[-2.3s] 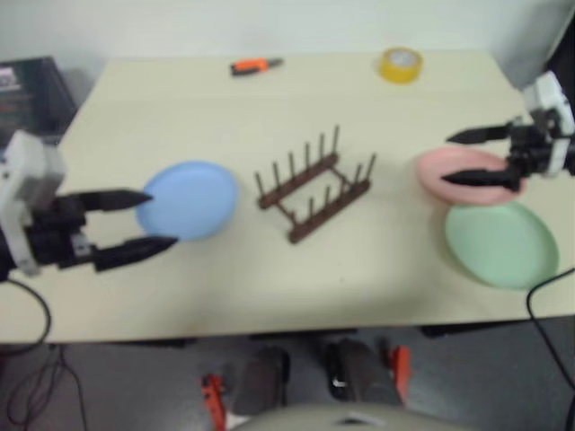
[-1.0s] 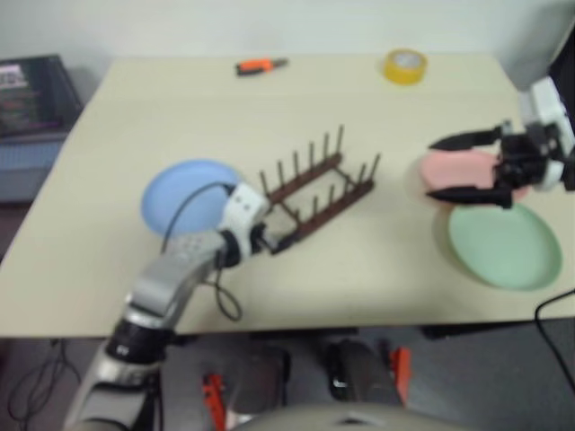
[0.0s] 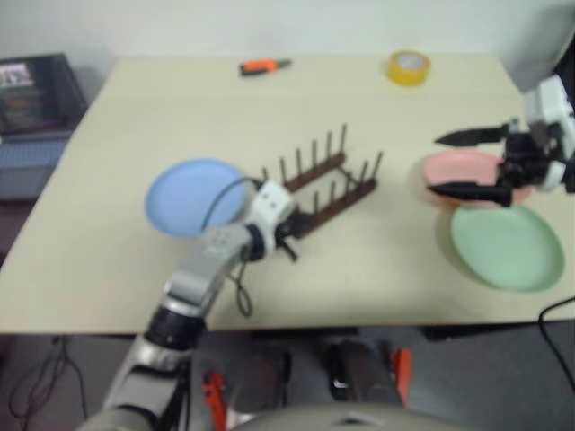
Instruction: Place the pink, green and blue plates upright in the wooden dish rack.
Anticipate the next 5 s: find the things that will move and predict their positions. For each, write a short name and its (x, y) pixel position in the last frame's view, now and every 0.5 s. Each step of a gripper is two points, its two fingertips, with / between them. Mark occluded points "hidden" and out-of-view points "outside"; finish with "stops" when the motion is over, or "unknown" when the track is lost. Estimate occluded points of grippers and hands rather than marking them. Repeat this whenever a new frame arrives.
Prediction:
wooden dish rack: (322, 189) (370, 212) (395, 217) (408, 212) (415, 211) (416, 210) (412, 209) stops
pink plate: (475, 178) (477, 178) (479, 179) (487, 177) (493, 175) (494, 174) (490, 172) (487, 171) (500, 147) (531, 89) (563, 31)
green plate: (506, 246) (506, 246) (510, 246) (521, 246) (529, 246) (532, 246) (528, 243) stops
left gripper: (306, 215)/(314, 218) (342, 235)/(349, 239) (362, 238)/(369, 242) (375, 233)/(382, 237) (378, 225)/(385, 237) (370, 214)/(378, 237) (347, 201)/(357, 231) (318, 188)/(330, 217) (295, 175)/(310, 204) (285, 170)/(299, 198) (274, 164)/(289, 193)
right gripper: (434, 141)/(426, 188) (442, 144)/(432, 191) (449, 146)/(437, 194) (451, 146)/(440, 194) (452, 146)/(442, 194) (461, 145)/(448, 191) (495, 157)/(479, 199) (506, 173)/(491, 209) (510, 158)/(499, 186) (529, 108)/(522, 124) (548, 57)/(544, 63)

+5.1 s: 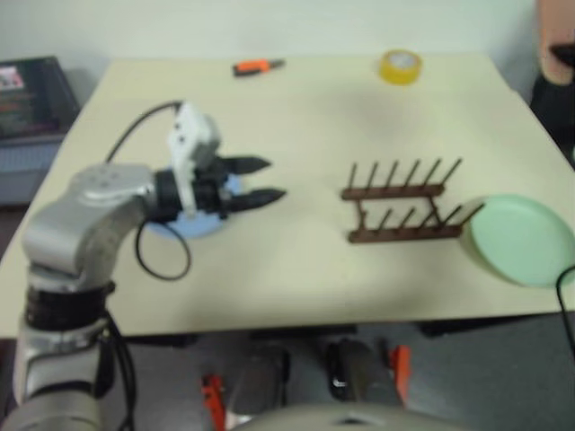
pink plate: (570, 20) (526, 73) (502, 113) (496, 140) (481, 163) (484, 173) (485, 177) stops
green plate: (526, 242) (526, 242) (526, 242) (526, 242) (526, 242) (528, 243) (529, 244) (529, 244) (518, 231) (525, 151) (538, 57)
left gripper: (272, 163)/(287, 192) (279, 163)/(293, 192) (284, 164)/(297, 193) (285, 165)/(298, 194) (287, 167)/(301, 196) (294, 174)/(305, 205) (301, 187)/(309, 219) (305, 198)/(313, 232) (303, 198)/(311, 231) (302, 192)/(310, 225) (303, 186)/(311, 219)
right gripper: (552, 47)/(549, 50) (539, 85)/(536, 89) (522, 127)/(518, 129) (517, 152)/(513, 154) (500, 174)/(495, 177) (538, 197)/(552, 216) (537, 233)/(531, 263) (502, 254)/(491, 284) (502, 258)/(496, 268) outside outside

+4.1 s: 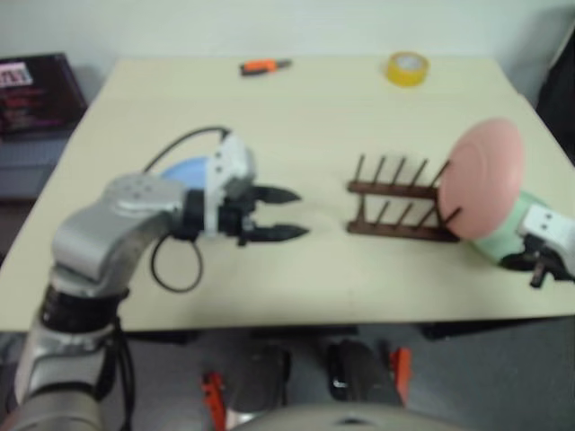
green plate: (515, 227) (528, 133) (540, 38) (520, 13) (494, 46) (468, 79) (453, 107) (450, 120) (449, 131) (434, 151) (428, 169)
left gripper: (302, 198)/(310, 231) (302, 191)/(310, 224) (303, 185)/(311, 217) (302, 183)/(310, 216) (301, 184)/(310, 216) (301, 185)/(309, 217) (301, 185)/(310, 218) (301, 185)/(310, 218) (301, 185)/(310, 218) (293, 179)/(304, 211) (256, 147)/(273, 174)
right gripper: (503, 258)/(499, 263) outside outside outside outside (503, 66)/(499, 70) (493, 83)/(489, 86) (489, 94)/(484, 98) (486, 105)/(481, 108) (479, 105)/(473, 111) (513, 64)/(499, 81)

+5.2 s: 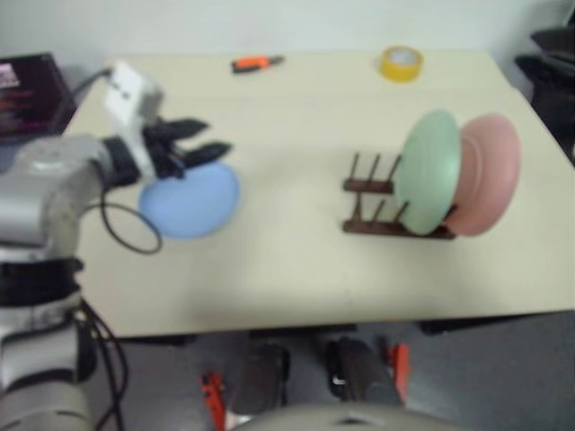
wooden dish rack: (405, 203) (407, 203) (409, 204) (409, 203) (404, 201) (401, 200) (396, 197) stops
pink plate: (477, 174) (481, 175) (484, 176) (484, 176) (478, 172) (473, 171) (464, 168) (456, 164) stops
green plate: (427, 172) (430, 173) (434, 174) (433, 173) (428, 170) (424, 168) (417, 166) (411, 163) stops
blue plate: (190, 198) (194, 197) (199, 195) (213, 166) (240, 97) (261, 97) (267, 99) (264, 94) (298, 65) (369, 23) (369, 65)
left gripper: (209, 125)/(232, 145) (192, 149)/(207, 163) (175, 172)/(183, 181) (174, 153)/(178, 158) (199, 68)/(201, 76) (215, 69)/(217, 76) (220, 72)/(221, 78) (202, 44)/(213, 48) (188, 43)/(211, 50) (205, 136)/(224, 160) (225, 151)/(241, 173)
right gripper: (530, 36)/(514, 60) (498, 57)/(483, 83) (465, 79)/(452, 106) (404, 103)/(394, 132) (299, 132)/(296, 163) (280, 146)/(276, 171) (274, 156)/(269, 170) (273, 152)/(270, 157) (302, 109)/(299, 113) (369, 34)/(365, 38) (373, 72)/(369, 75)

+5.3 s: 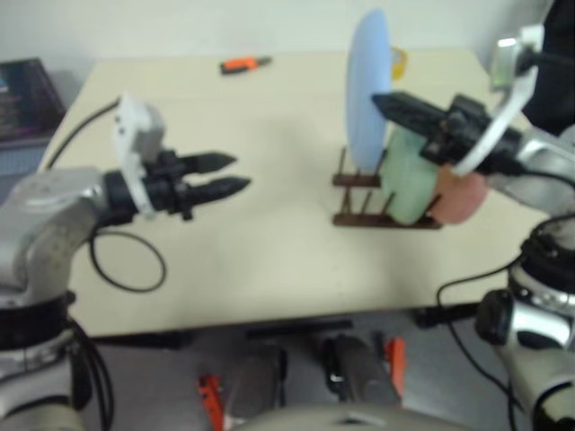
pink plate: (456, 164) (456, 164) (456, 164) (456, 164) (456, 164) (456, 164) (457, 165) (458, 166) (489, 174) stops
blue plate: (368, 91) (369, 119) (371, 119) (371, 112) (367, 102) (369, 127) (366, 151) (365, 163) (369, 163) stops
left gripper: (237, 159)/(252, 181) (238, 163)/(252, 184) (239, 163)/(253, 185) (238, 163)/(253, 185) (238, 163)/(252, 185) (240, 163)/(254, 185) (242, 165)/(256, 186) (241, 161)/(255, 182) (178, 181)/(192, 204) (161, 177)/(176, 202) (181, 163)/(195, 189)
right gripper: (376, 94)/(371, 98) (376, 124)/(371, 127) (378, 122)/(374, 125) (377, 113)/(373, 115) (375, 102)/(370, 105) (375, 125)/(371, 128) (382, 129)/(376, 133) (420, 89)/(402, 101) (517, 130)/(505, 154) outside outside

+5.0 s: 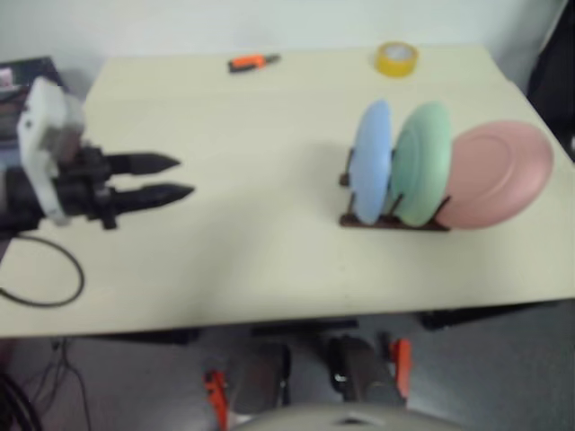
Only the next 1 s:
pink plate: (491, 174) (479, 168) (461, 163)
left gripper: (181, 163)/(195, 189) (203, 174)/(216, 199) (206, 176)/(218, 201)
right gripper: outside (512, 143)/(503, 168) (513, 115)/(501, 141)

